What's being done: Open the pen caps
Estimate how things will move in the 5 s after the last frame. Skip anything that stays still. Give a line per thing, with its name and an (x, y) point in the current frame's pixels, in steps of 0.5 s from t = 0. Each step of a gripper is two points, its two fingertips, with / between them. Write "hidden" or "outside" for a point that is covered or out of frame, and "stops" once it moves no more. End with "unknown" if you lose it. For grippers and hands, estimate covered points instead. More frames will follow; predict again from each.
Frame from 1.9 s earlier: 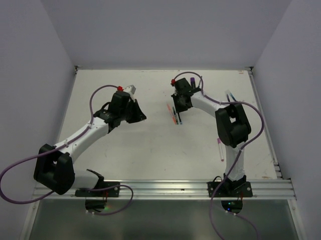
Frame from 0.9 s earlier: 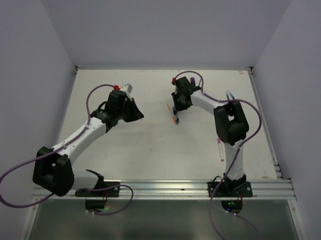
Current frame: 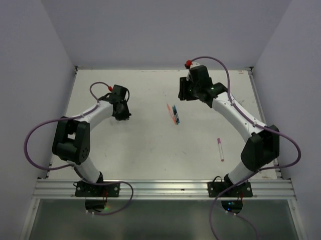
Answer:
clear pen cap: (128, 119) (123, 119) (121, 119) (120, 119) (120, 119) (120, 119) hidden hidden hidden hidden hidden
white marker with pink end: (221, 151) (221, 151) (221, 151) (221, 151) (221, 151) (221, 151) (221, 151) (219, 151) (213, 150) (182, 138) (166, 136)
small pink cap: (219, 141) (219, 141) (219, 141) (219, 141) (219, 141) (219, 141) (219, 141) hidden hidden (172, 125) (164, 125)
robot's left gripper: (127, 118)/(127, 118) (122, 118)/(123, 118) (120, 119)/(121, 119) (119, 120)/(121, 119) (120, 112)/(125, 111) (148, 109)/(154, 108) (150, 113)/(156, 113) (150, 114)/(156, 114) (150, 115)/(155, 114) (152, 121)/(157, 121) (156, 121)/(161, 120)
robot's right gripper: (179, 96)/(186, 95) (186, 109)/(197, 108) (188, 111)/(200, 110) (190, 110)/(201, 109) (195, 111)/(207, 111) (217, 137)/(228, 141) (215, 143)/(224, 148) (216, 151)/(220, 153) (213, 151)/(213, 151) (179, 133)/(179, 133) (163, 137)/(163, 137)

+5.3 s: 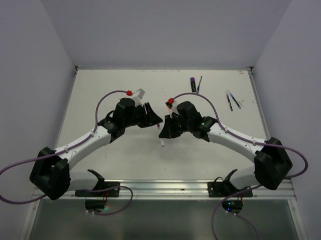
white marker with pink end: (160, 136) (159, 133) (158, 136) (161, 139) (172, 143) (184, 121) (179, 113) stops
robot's left gripper: (157, 121)/(162, 120) (158, 123)/(161, 122) (159, 124)/(160, 124) (157, 125)/(158, 124) (153, 118)/(153, 118) (140, 116)/(141, 116) (136, 116)/(137, 116) (135, 115)/(136, 115) (133, 117)/(134, 117) (133, 118)/(134, 117) (128, 120)/(129, 119)
robot's right gripper: (160, 136)/(161, 136) (158, 133)/(158, 133) (157, 136)/(157, 135) (158, 145)/(159, 145) (171, 147)/(171, 147) (185, 120)/(186, 120) (180, 112)/(180, 112) (179, 112)/(179, 112) (178, 112)/(180, 112) (178, 112)/(181, 111) (180, 109)/(183, 108)

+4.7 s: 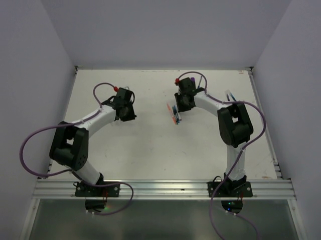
black highlighter: (193, 86) hidden hidden hidden (193, 86) (193, 86) (193, 86) (193, 86) (189, 93) (171, 111) (169, 118)
purple highlighter cap: (193, 79) hidden (193, 79) hidden hidden hidden hidden hidden (183, 91) (168, 103) (165, 110)
robot's left gripper: (132, 118)/(133, 118) (124, 117)/(125, 116) (123, 118)/(126, 118) (123, 118)/(127, 117) (123, 103)/(129, 102) (126, 105)/(134, 103) (128, 104)/(136, 102) (130, 103)/(137, 101) (131, 104)/(138, 102) (149, 106)/(155, 104) (156, 106)/(162, 104)
robot's right gripper: (179, 111)/(182, 111) (182, 107)/(185, 106) (182, 110)/(186, 110) (183, 110)/(187, 110) (186, 86)/(195, 86) (185, 86)/(195, 85) (187, 87)/(196, 86) (191, 85)/(196, 85) (188, 88)/(191, 88) (167, 110)/(170, 109) (167, 118)/(171, 117)

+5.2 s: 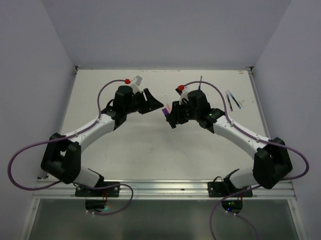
black highlighter: (170, 119) (169, 118) (169, 118) (167, 119) (169, 123) (174, 134) (183, 120) (184, 115) stops
purple highlighter cap: (166, 112) (165, 110) (165, 110) (165, 111) (160, 108) (150, 99) (144, 110) (141, 115) (139, 118) (138, 120) (136, 119)
robot's left gripper: (157, 107)/(163, 105) (161, 108)/(165, 106) (165, 108)/(167, 107) (166, 108)/(166, 108) (166, 108)/(166, 108) (152, 95)/(152, 95) (144, 110)/(144, 110) (142, 115)/(142, 115) (139, 118)/(140, 118) stops
robot's right gripper: (168, 119)/(171, 118) (166, 118)/(170, 116) (166, 117)/(169, 116) (165, 118)/(169, 117) (165, 119)/(168, 119) (172, 135)/(175, 134) (184, 117)/(187, 117) (182, 113)/(185, 112) (181, 112)/(184, 112) (182, 112)/(185, 111) (180, 112)/(187, 111)

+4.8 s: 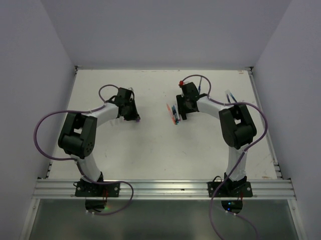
purple highlighter cap: (138, 119) (134, 119) (130, 119) (130, 119) (129, 119) (129, 119) (129, 119) (129, 119) (129, 119) hidden hidden
slim dark blue pen: (200, 85) (200, 85) (200, 85) (200, 85) hidden (200, 85) (199, 85) (197, 85) (192, 91) (186, 96) (179, 99)
clear cap with blue clip: (199, 92) hidden hidden hidden hidden (199, 92) (197, 92) (195, 92) (191, 100) (186, 106) (179, 111)
robot's left gripper: (138, 118)/(139, 118) (136, 119)/(137, 119) (128, 118)/(132, 117) (127, 118)/(132, 117) (125, 113)/(131, 111) (126, 108)/(132, 106) (129, 106)/(135, 104) (131, 106)/(136, 104) (139, 111)/(143, 110) (161, 115)/(164, 115) (167, 120)/(169, 120)
robot's right gripper: (180, 112)/(187, 111) (180, 109)/(187, 108) (186, 107)/(194, 107) (187, 108)/(195, 108) (191, 93)/(198, 93) (193, 88)/(201, 88) (193, 87)/(200, 88) (197, 87)/(197, 87) (194, 92)/(194, 92) (179, 99)/(179, 99) (172, 108)/(173, 108)

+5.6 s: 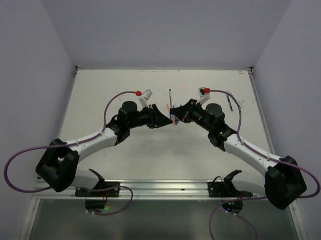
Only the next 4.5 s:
slim dark blue pen: (171, 104) (171, 104) (171, 104) (172, 105) (172, 107) (184, 92) (187, 92) (191, 108) (191, 112) (191, 113)
clear cap with blue clip: (171, 118) (171, 118) (171, 118) (170, 120) (168, 121) (166, 129) (156, 116) hidden hidden (136, 122)
robot's left gripper: (169, 121)/(172, 121) (172, 119)/(174, 119) (174, 120)/(174, 120) (173, 122)/(174, 122) (172, 125)/(172, 125) (168, 134)/(167, 134) (158, 115)/(159, 115) (143, 121)/(144, 121) (140, 120)/(141, 120) (136, 122)/(137, 122)
robot's right gripper: (171, 110)/(172, 110) (171, 110)/(171, 110) (172, 110)/(172, 110) (171, 112)/(171, 112) (171, 114)/(171, 113) (183, 96)/(183, 96) (184, 93)/(184, 93) (191, 112)/(191, 112) (192, 116)/(192, 116) (191, 114)/(191, 114)

